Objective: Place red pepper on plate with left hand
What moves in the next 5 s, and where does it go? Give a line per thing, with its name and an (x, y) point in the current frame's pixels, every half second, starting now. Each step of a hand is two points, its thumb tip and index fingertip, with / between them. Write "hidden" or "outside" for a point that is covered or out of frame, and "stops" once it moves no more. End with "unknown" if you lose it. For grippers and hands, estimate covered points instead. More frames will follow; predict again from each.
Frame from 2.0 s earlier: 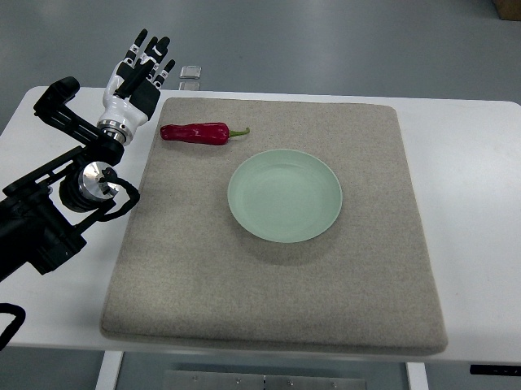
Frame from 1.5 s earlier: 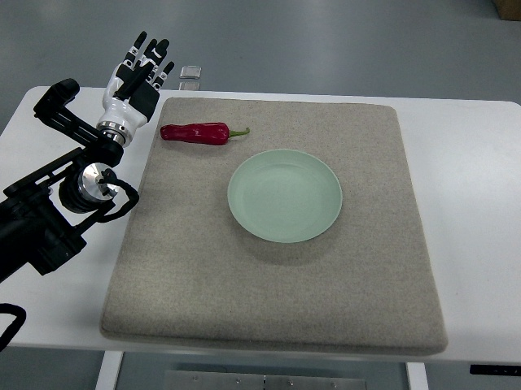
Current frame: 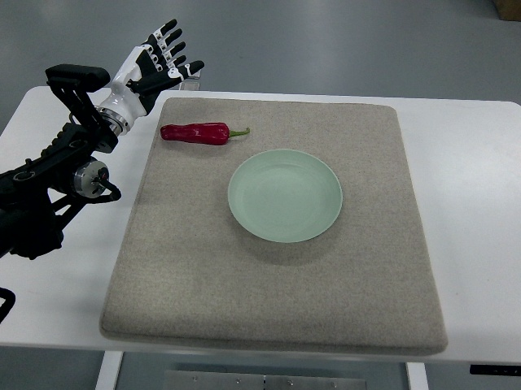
left robot hand: (202, 64)/(175, 21) (212, 104)/(204, 46) (215, 137)/(223, 71) (206, 147)/(220, 87) (203, 148)/(217, 101) (205, 149)/(219, 111) (207, 147)/(219, 115) (208, 144)/(219, 117) stops

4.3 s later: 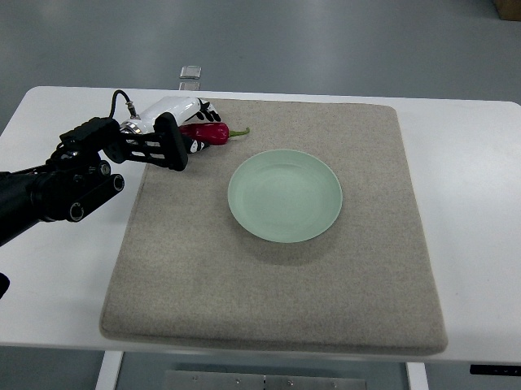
red pepper: (200, 133) (200, 135) (204, 126) (264, 140) (300, 159) (289, 174) (280, 179) (281, 196) stops
left robot hand: (208, 145)/(219, 120) (209, 146)/(220, 124) (212, 137)/(221, 115) (271, 153)/(286, 129) (306, 172)/(324, 148) (295, 187)/(314, 165) (285, 193)/(304, 170) (271, 202)/(304, 138) (261, 102)/(246, 30) (212, 78)/(190, 34) (161, 56)/(134, 40)

